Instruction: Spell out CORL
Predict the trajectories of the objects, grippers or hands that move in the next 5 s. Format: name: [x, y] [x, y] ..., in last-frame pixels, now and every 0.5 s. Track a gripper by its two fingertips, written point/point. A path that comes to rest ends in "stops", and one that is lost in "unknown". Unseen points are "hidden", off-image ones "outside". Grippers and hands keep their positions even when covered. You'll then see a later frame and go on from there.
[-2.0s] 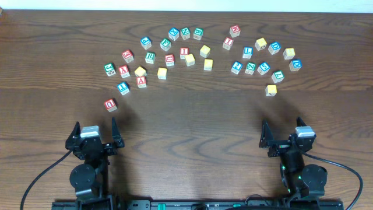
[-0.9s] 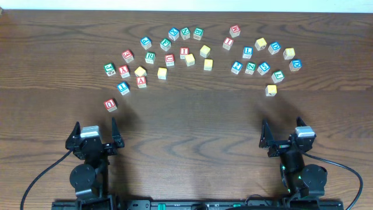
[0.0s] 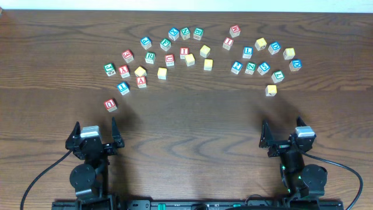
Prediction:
robot's left gripper: [80, 123]/[112, 119] [80, 123]/[112, 119] [80, 123]/[112, 118] [80, 123]/[112, 118] [79, 120]/[111, 116] [77, 89]/[111, 89] [81, 57]/[114, 58] [109, 37]/[139, 40] [125, 38]/[152, 39] [142, 53]/[167, 54] [148, 69]/[168, 70]
robot's right gripper: [265, 120]/[295, 117] [265, 120]/[295, 117] [265, 120]/[295, 117] [267, 120]/[298, 118] [269, 118]/[300, 116] [272, 101]/[306, 98] [263, 72]/[295, 66] [259, 56]/[288, 51] [256, 50]/[285, 45] [255, 51]/[284, 46] [255, 54]/[283, 49]

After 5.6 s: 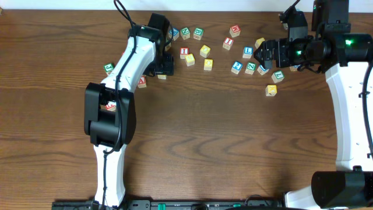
yellow letter C block: [162, 73] [162, 73] [162, 73] [162, 73] [163, 73] hidden hidden hidden [168, 94] [178, 102] [178, 96]
robot's left gripper: [150, 71]/[168, 72] [153, 74]/[171, 75] [154, 73]/[171, 74] [155, 70]/[172, 71] [157, 71]/[171, 73] [159, 75]/[168, 76] [161, 73]/[168, 73] [159, 77]/[166, 78] [167, 97]/[174, 98] [175, 103]/[182, 103] [175, 96]/[182, 97]

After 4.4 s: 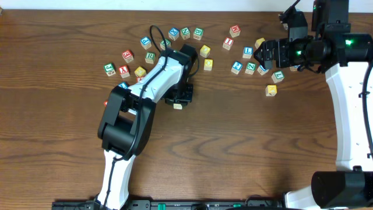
yellow letter C block: [178, 103] [178, 97] [178, 94] hidden hidden [177, 94] stops
robot's left gripper: [175, 104]/[182, 105] [175, 97]/[182, 98] [176, 94]/[182, 95] [173, 93]/[180, 94] [174, 94]/[180, 95] [174, 95]/[182, 96] [173, 94]/[183, 95] [169, 64]/[186, 65] [137, 51]/[155, 50] [136, 49]/[155, 48] [161, 50]/[178, 52]

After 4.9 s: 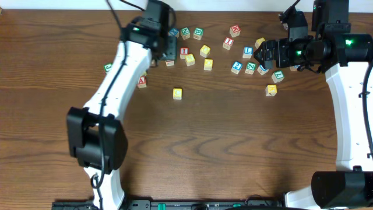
yellow letter O block: [208, 65] [208, 65] [208, 65] [208, 65] [208, 65] [208, 65] [208, 65] [208, 65] [209, 65] [207, 70] [198, 85]
robot's left gripper: [156, 49]/[174, 51] [160, 47]/[179, 48] [163, 46]/[181, 47] [106, 39]/[126, 36] [94, 45]/[115, 40] stops
robot's right gripper: [255, 54]/[283, 50] [255, 54]/[283, 50] [255, 53]/[283, 49] [239, 36]/[266, 35] [205, 41]/[228, 40] [202, 61]/[217, 61] [201, 61]/[214, 62] [204, 64]/[213, 65] [208, 63]/[213, 64] [207, 71]/[211, 71] [197, 89]/[202, 89]

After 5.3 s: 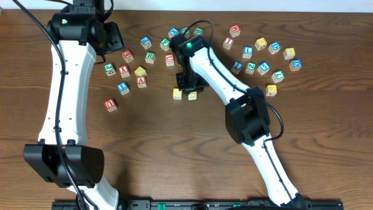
robot's left gripper: [94, 46]/[115, 41] [94, 46]/[115, 41] [94, 46]/[115, 41] [94, 46]/[115, 41] [94, 46]/[115, 41] [94, 46]/[115, 41] [95, 47]/[116, 42] [98, 43]/[118, 37] [126, 39]/[144, 37] [138, 47]/[159, 47] [142, 55]/[160, 55]
robot's right gripper: [190, 95]/[195, 94] [188, 95]/[194, 94] [186, 94]/[195, 94] [189, 96]/[197, 95] [188, 83]/[199, 83] [213, 51]/[228, 52] [219, 43]/[235, 46] [218, 44]/[236, 46] [218, 49]/[238, 51] stops

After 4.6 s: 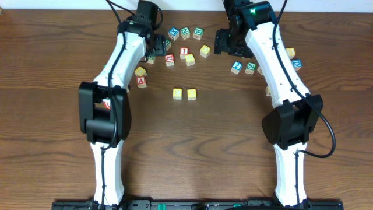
green letter R block: [150, 58] [150, 58] hidden hidden hidden [167, 67] [195, 85] hidden hidden hidden hidden
robot's left gripper: [139, 50]/[159, 50] [144, 55]/[158, 55] [145, 57]/[158, 57] [148, 57]/[156, 57] [147, 56]/[154, 56] [157, 59]/[165, 59] [191, 82]/[199, 83] [203, 90]/[211, 91] [199, 92]/[207, 93] [198, 92]/[207, 92] [197, 91]/[207, 92]
robot's right gripper: [219, 51]/[239, 54] [219, 51]/[239, 54] [220, 51]/[239, 54] [220, 51]/[241, 53] [221, 51]/[241, 53] [241, 43]/[262, 48] [262, 38]/[282, 45] [261, 39]/[282, 47] [261, 42]/[282, 49] stops

